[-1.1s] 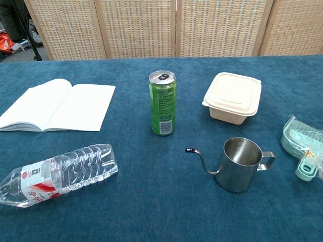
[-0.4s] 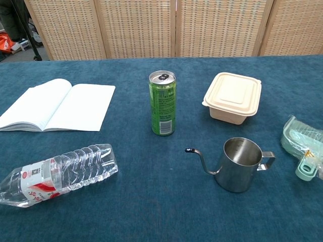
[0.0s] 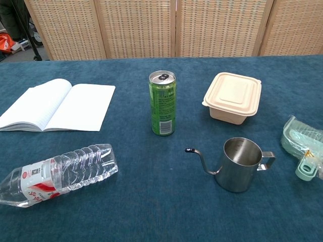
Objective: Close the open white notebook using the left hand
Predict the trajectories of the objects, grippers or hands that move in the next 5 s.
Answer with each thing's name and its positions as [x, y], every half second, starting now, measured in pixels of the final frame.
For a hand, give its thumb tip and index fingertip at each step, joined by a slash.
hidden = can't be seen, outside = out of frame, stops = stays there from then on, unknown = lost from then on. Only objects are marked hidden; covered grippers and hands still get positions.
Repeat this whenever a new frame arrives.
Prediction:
white notebook with yellow stripe: [58, 106] [58, 106] [58, 106] [58, 106] [58, 106] [58, 106] [58, 106] [60, 102] [67, 91] [82, 94] [91, 99]
left robot hand: outside outside [0, 131]/[13, 81] [2, 131]/[18, 83] [6, 132]/[26, 85] [8, 133]/[29, 86] [8, 131]/[29, 84] [12, 120]/[32, 74] [24, 93]/[34, 46] [34, 84]/[34, 25] [16, 101]/[18, 35]

